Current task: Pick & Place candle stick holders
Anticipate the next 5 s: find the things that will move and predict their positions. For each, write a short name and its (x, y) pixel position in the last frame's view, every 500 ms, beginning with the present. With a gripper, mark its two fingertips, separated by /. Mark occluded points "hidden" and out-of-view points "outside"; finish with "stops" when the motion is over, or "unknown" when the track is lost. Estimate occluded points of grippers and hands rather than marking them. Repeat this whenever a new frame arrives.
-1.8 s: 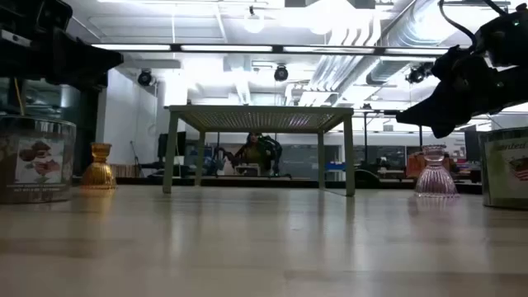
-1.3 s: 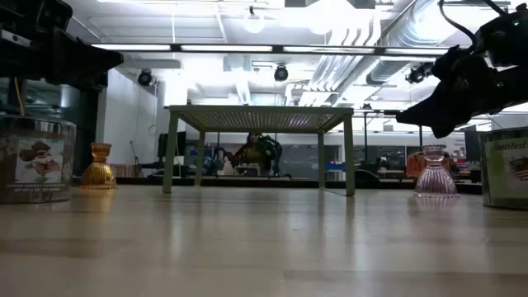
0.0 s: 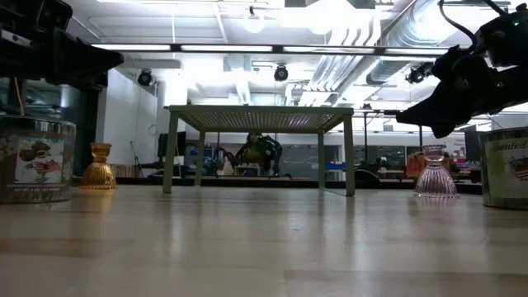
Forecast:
robot's left gripper: (120, 63)/(120, 63) (120, 63)/(120, 63) (121, 63)/(120, 63) (105, 47)/(104, 47) (104, 54)/(104, 53) (110, 59)/(110, 59) (113, 64)/(112, 64) stops
robot's right gripper: (397, 119)/(397, 119) (397, 119)/(397, 119) (397, 119)/(397, 119) (397, 119)/(397, 119) (396, 119)/(396, 119) (392, 101)/(392, 101) (393, 78)/(393, 78) (362, 69)/(362, 69) (350, 78)/(350, 78) (353, 90)/(353, 90) (355, 72)/(355, 72)

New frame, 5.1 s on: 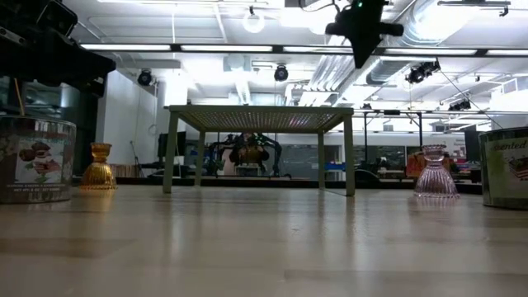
robot's right gripper: (359, 67)/(359, 67) (389, 29)/(389, 29) (422, 54)/(422, 54) (394, 90)/(394, 90) (370, 101)/(370, 101) (389, 125)/(389, 125) (411, 140)/(416, 138) (407, 151)/(427, 142) (405, 161)/(423, 152) (409, 163)/(426, 154) (409, 167)/(423, 160)

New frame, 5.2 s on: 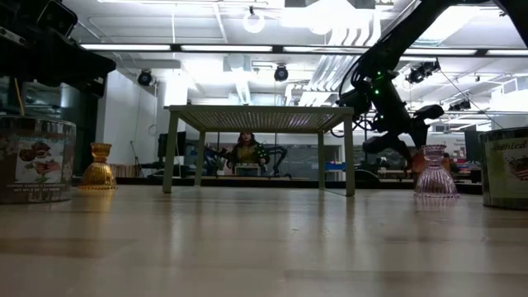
orange candle jar with tag: (431, 172) (431, 172) (431, 172) (431, 172) (431, 172) (422, 156) (412, 140) (402, 124) (384, 114) (366, 104) (349, 98)
robot's right gripper: (410, 167)/(421, 161) (412, 166)/(418, 163) (412, 166)/(417, 163) (414, 165)/(414, 165) (413, 161)/(413, 160) (408, 154)/(408, 154) (405, 138)/(406, 138) (389, 108)/(389, 108) (363, 95)/(363, 95) (352, 82)/(352, 82) (344, 77)/(344, 77)

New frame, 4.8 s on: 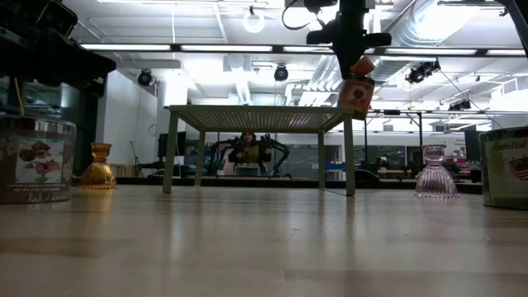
orange candle jar with tag: (355, 98) (339, 98) (324, 98) (312, 98) stops
robot's right gripper: (348, 78)/(348, 78) (327, 73)/(327, 73) (310, 72)/(310, 72) (306, 81)/(306, 81) (301, 80)/(302, 81) (297, 79)/(302, 81) (309, 74)/(317, 75) (315, 66)/(323, 68) (313, 61)/(321, 62) (335, 59)/(343, 60) (386, 82)/(396, 83)

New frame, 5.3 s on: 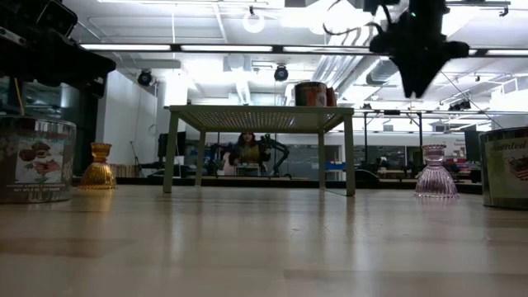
pink glass candlestick holder: (435, 172) (435, 172) (434, 172) (434, 172) (433, 172) (433, 172) (435, 171) (437, 162) (427, 123) (392, 93) (351, 79)
robot's right gripper: (410, 99)/(419, 99) (428, 127)/(437, 127) (417, 145)/(435, 143) (416, 155)/(431, 153) (421, 155)/(431, 153) (430, 162)/(435, 161) (432, 156)/(433, 156) (434, 146)/(436, 145) (426, 107)/(427, 107) (394, 75)/(395, 75) (354, 61)/(354, 62)

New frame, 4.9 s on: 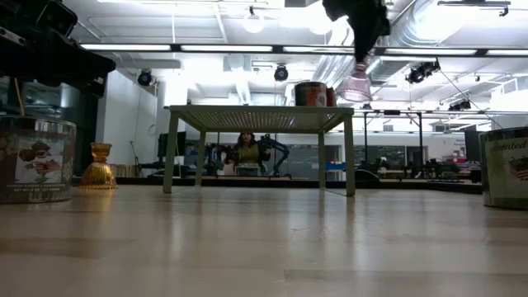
pink glass candlestick holder: (356, 80) (329, 77) (325, 73) (313, 67) (307, 64) (299, 62) (285, 58) (275, 54) (264, 49) (259, 48) (257, 48)
robot's left gripper: (112, 64)/(112, 64) (112, 65)/(112, 64) (112, 64)/(112, 64) (117, 65)/(116, 65) (130, 39)/(130, 39) (132, 16)/(132, 16) (174, 21)/(177, 13) (239, 11)/(246, 5) (256, 27)/(263, 21) (255, 37)/(264, 35) (263, 45)/(272, 43)
robot's right gripper: (361, 62)/(362, 63) (335, 56)/(335, 57) (333, 55)/(332, 56) (319, 45)/(319, 46) (316, 43)/(316, 44) (311, 42)/(311, 43) (295, 34)/(295, 35) (286, 35)/(286, 35) (277, 31)/(277, 32) (270, 25)/(270, 26) (268, 24)/(268, 25)

